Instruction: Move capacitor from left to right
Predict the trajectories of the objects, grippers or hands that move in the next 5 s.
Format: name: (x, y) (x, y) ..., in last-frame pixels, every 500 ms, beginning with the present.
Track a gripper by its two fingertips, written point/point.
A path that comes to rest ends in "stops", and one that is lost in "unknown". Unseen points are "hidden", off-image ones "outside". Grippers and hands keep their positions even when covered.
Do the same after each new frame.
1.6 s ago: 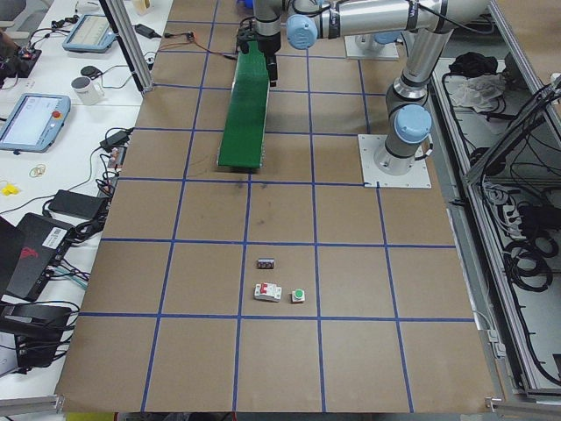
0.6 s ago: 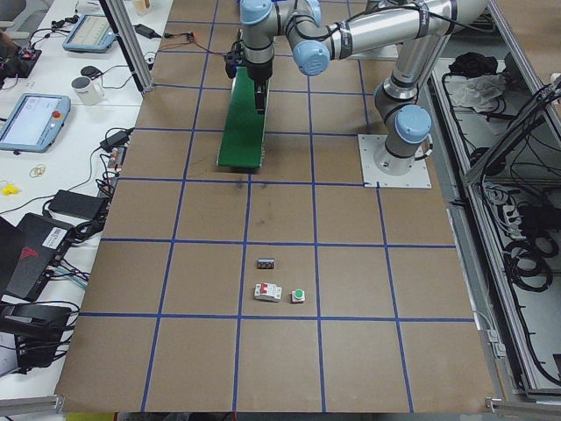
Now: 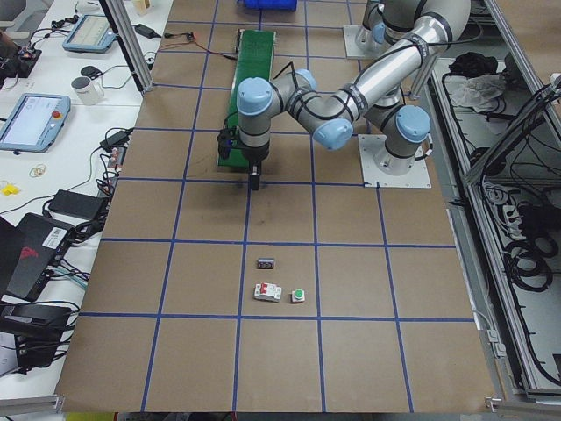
dark cylindrical capacitor: (266, 263) (266, 263) (266, 263) (266, 263) (266, 263) (266, 263) (262, 247) (246, 204) (239, 180) (235, 164) (233, 149)
robot's left gripper: (256, 188)/(257, 165) (256, 239)/(256, 214) (262, 260)/(261, 235) (267, 265)/(265, 243) (271, 269)/(269, 248) (269, 271)/(267, 257) (269, 265)/(268, 257) (247, 211)/(248, 203) (229, 153)/(231, 146) (231, 149)/(233, 142) (235, 157)/(237, 150)
robot's right gripper: outside outside outside outside outside outside outside outside outside (263, 20)/(262, 9) (253, 32)/(252, 20)

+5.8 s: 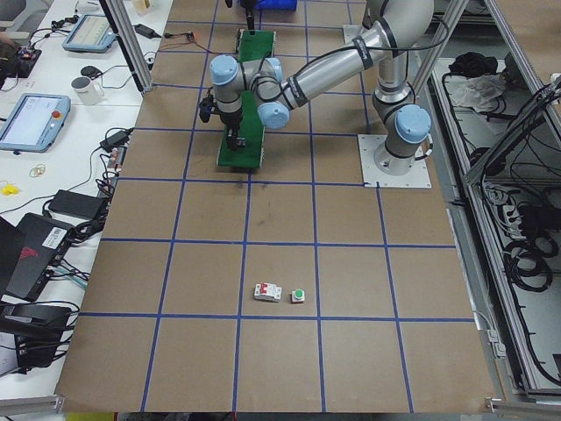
dark cylindrical capacitor: (238, 142) (239, 136) (241, 126) (242, 116) (244, 108) (245, 100) (246, 93) (248, 86) (249, 78) (249, 71) (250, 65)
robot's left gripper: (236, 148)/(238, 130) (249, 106)/(251, 88) (262, 96)/(263, 79) (262, 89)/(265, 73) stops
robot's right gripper: (253, 38)/(253, 25) (252, 43)/(253, 36) (251, 44)/(252, 39) stops

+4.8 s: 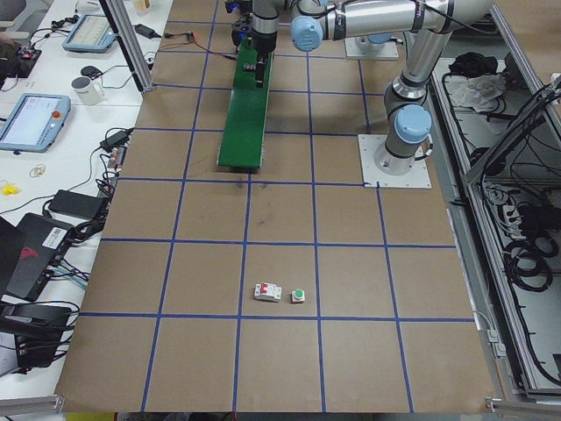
dark cylindrical capacitor: (250, 68) (251, 62) (251, 55) (252, 48) hidden hidden hidden hidden hidden hidden hidden
robot's right gripper: (251, 48)/(253, 43) (251, 48)/(253, 43) (251, 48)/(252, 43) (251, 48)/(252, 43) (251, 48)/(252, 43) (250, 47)/(251, 44) (249, 44)/(249, 41) (235, 20)/(236, 16) outside outside outside

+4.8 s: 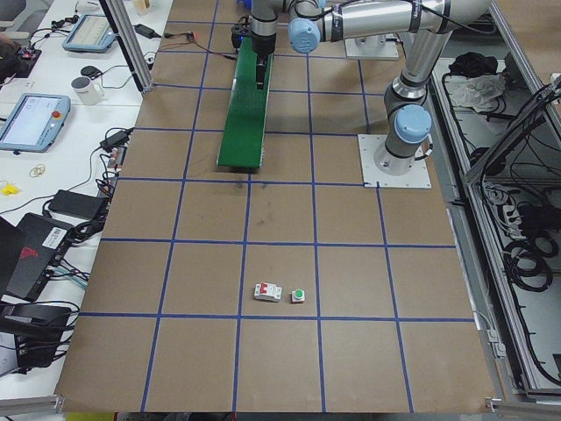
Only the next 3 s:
robot's right gripper: outside outside outside outside outside (265, 6)/outside (267, 9)/outside

